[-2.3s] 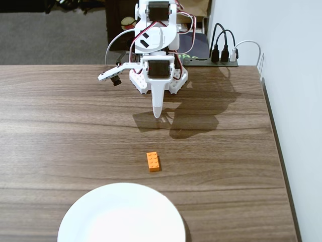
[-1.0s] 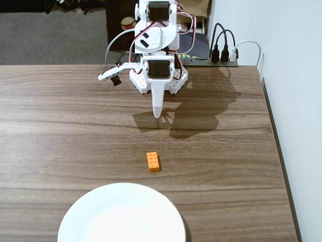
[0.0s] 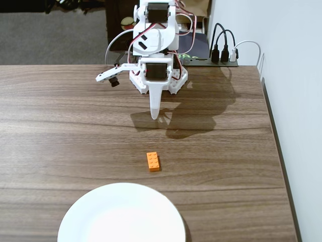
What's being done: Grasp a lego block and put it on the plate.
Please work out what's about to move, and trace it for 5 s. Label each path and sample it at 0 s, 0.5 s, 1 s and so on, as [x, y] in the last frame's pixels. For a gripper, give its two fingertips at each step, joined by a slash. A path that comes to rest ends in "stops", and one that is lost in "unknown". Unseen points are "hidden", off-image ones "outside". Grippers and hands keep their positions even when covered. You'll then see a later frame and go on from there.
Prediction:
orange lego block: [153, 162] [153, 162] [153, 162] [153, 162] [153, 162] [153, 162] hidden [153, 162] [150, 160] [146, 158] [131, 174]
gripper: [155, 118]/[155, 118] [143, 124]/[143, 124] [130, 137]/[130, 137] [122, 141]/[122, 141] [130, 141]/[130, 141] [133, 139]/[151, 138] [137, 156]/[155, 155] [140, 162]/[156, 161] [140, 165]/[145, 165] [142, 159]/[149, 159] [126, 173]/[133, 174]

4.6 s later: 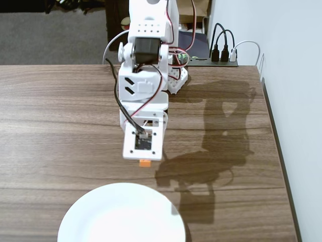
orange lego block: [145, 157] [127, 178] [126, 212] [127, 214] stops
gripper: [141, 159]/[147, 159] [124, 180]/[131, 181] [124, 213]/[129, 215] [124, 217]/[131, 219] [120, 202]/[130, 206] [141, 161]/[142, 161] [151, 137]/[151, 137] [154, 125]/[154, 125] [154, 119]/[154, 119] stops

